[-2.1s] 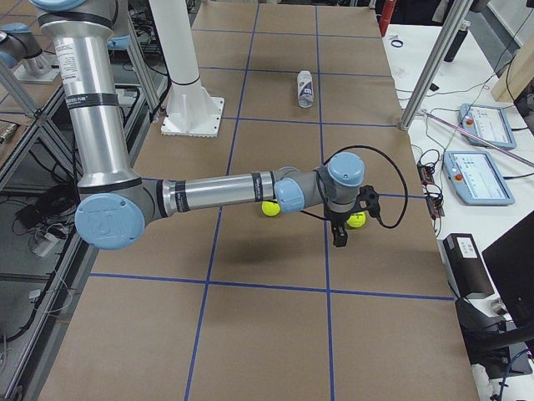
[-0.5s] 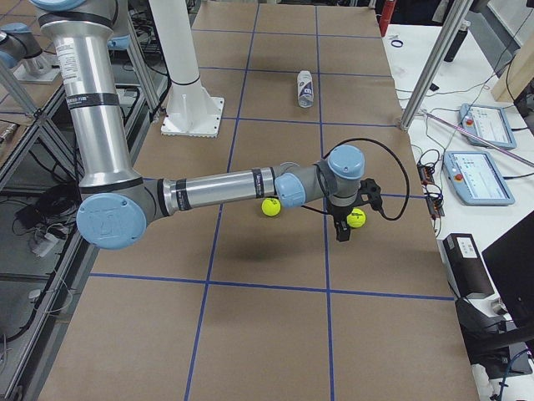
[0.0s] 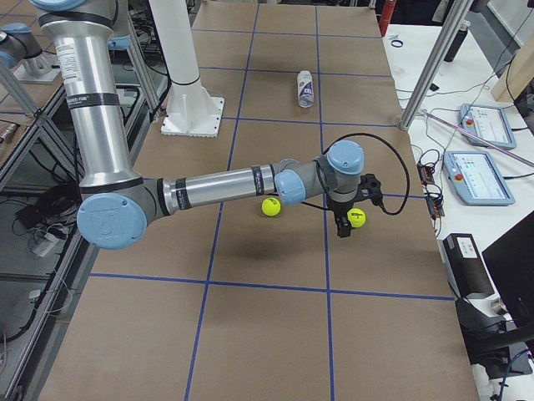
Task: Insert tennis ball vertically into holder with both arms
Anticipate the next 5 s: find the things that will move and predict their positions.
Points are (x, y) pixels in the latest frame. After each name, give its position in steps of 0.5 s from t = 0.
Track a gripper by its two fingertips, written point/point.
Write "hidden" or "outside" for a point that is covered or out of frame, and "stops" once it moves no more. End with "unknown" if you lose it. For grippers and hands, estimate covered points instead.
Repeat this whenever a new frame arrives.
robot's left gripper: outside outside outside (334, 4)/(327, 9) (339, 27)/(331, 31) (338, 51)/(326, 56) (331, 67)/(316, 72) (324, 78)/(307, 83) (319, 86)/(301, 88) (313, 92)/(295, 93) (313, 95)/(295, 95)

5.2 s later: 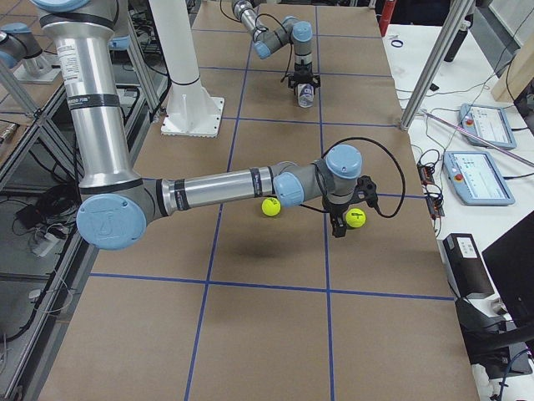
robot's left gripper: (313, 95)/(296, 96) (315, 97)/(297, 97) (315, 99)/(298, 100) (315, 101)/(298, 101) (315, 102)/(298, 102) (316, 103)/(299, 104) (316, 103)/(300, 104) (318, 103)/(302, 105) (319, 100)/(301, 103) (315, 94)/(298, 97) (312, 92)/(295, 94)

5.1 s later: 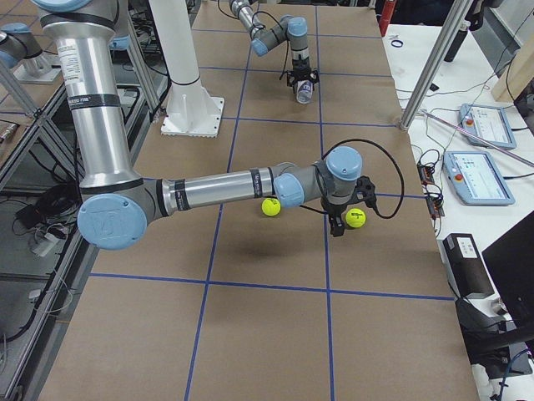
robot's left gripper: (312, 92)/(295, 94) (312, 93)/(295, 95) (312, 94)/(295, 96) (312, 96)/(295, 98) (311, 97)/(294, 99) (311, 98)/(294, 99) (311, 98)/(295, 99) (312, 97)/(298, 98) (319, 91)/(303, 95) (327, 81)/(312, 87) (320, 79)/(305, 85)
robot's right gripper: (327, 207)/(334, 232) (326, 208)/(333, 232) (326, 207)/(333, 232) (325, 208)/(333, 233) (325, 208)/(332, 233) (325, 208)/(332, 232) (325, 208)/(332, 232) (325, 208)/(332, 232) (325, 204)/(333, 228) (323, 196)/(330, 220) (321, 182)/(329, 205)

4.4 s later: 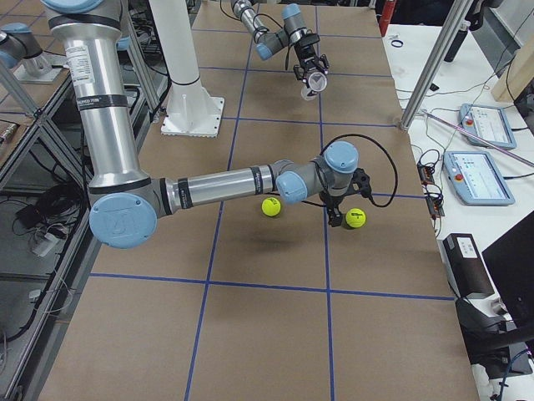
clear tennis ball can: (313, 86) (307, 91) (301, 95) (300, 96) (299, 96) (299, 97) (299, 97) (299, 98) (298, 100) (295, 102) (294, 104)
yellow tennis ball: (271, 206) (271, 206) (271, 206) (271, 206) (271, 206) (271, 206) (271, 206) (272, 205) (277, 193) (292, 167) (303, 143)
robot's left gripper: (325, 83)/(310, 89) (323, 78)/(308, 84) (312, 81)/(297, 86) (311, 82)/(296, 87) (311, 82)/(296, 87) (311, 82)/(296, 87) (311, 83)/(296, 88) (311, 83)/(296, 88) (309, 86)/(294, 91) (306, 87)/(291, 92) (303, 89)/(289, 94)
robot's right gripper: (323, 199)/(331, 222) (322, 186)/(330, 209) (316, 174)/(320, 196) (295, 180)/(298, 199) (278, 186)/(282, 205) (274, 194)/(277, 213) (270, 197)/(274, 215) (268, 200)/(272, 214) (274, 192)/(277, 205) (290, 171)/(292, 185) (304, 130)/(304, 144)

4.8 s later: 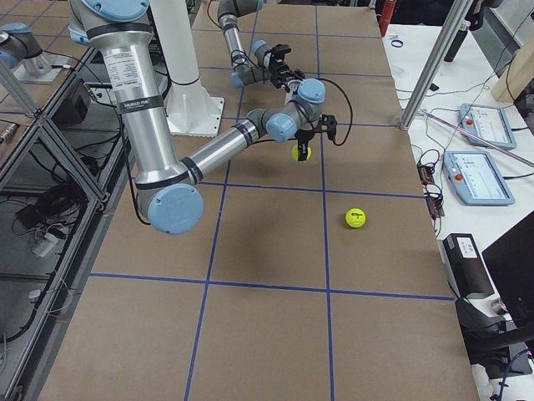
yellow tennis ball: (301, 152) (305, 130) (308, 109) (312, 87) (310, 77) (307, 73) (302, 73) (299, 75) (298, 76) (296, 85) (294, 101)
robot's right gripper: (300, 147)/(300, 161) (309, 113)/(307, 127) (311, 98)/(309, 112) (312, 82)/(309, 96) (311, 71)/(307, 85) (308, 68)/(304, 81) (302, 67)/(299, 80) (299, 71)/(296, 83) (299, 72)/(296, 84) stops

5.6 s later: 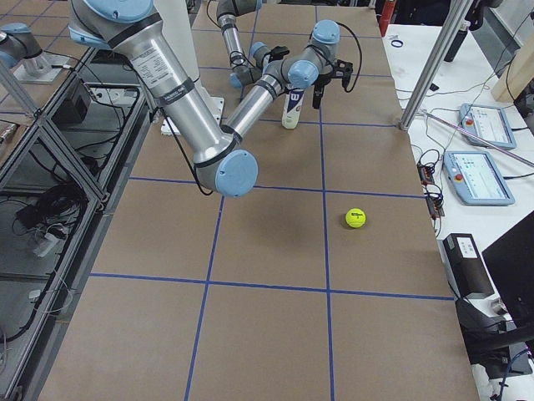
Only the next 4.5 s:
yellow tennis ball: (355, 218) (355, 218) (355, 218) (355, 218) (355, 218) (355, 218) (352, 208) (340, 166) (327, 125) (318, 94)
robot's right gripper: (320, 90)/(317, 109) (339, 122)/(338, 142) (360, 164)/(360, 184) (365, 193)/(366, 212) (358, 204)/(360, 222) (355, 209)/(357, 226) (354, 214)/(356, 227) (356, 188)/(358, 201) (337, 126)/(336, 139) (314, 85)/(312, 98)

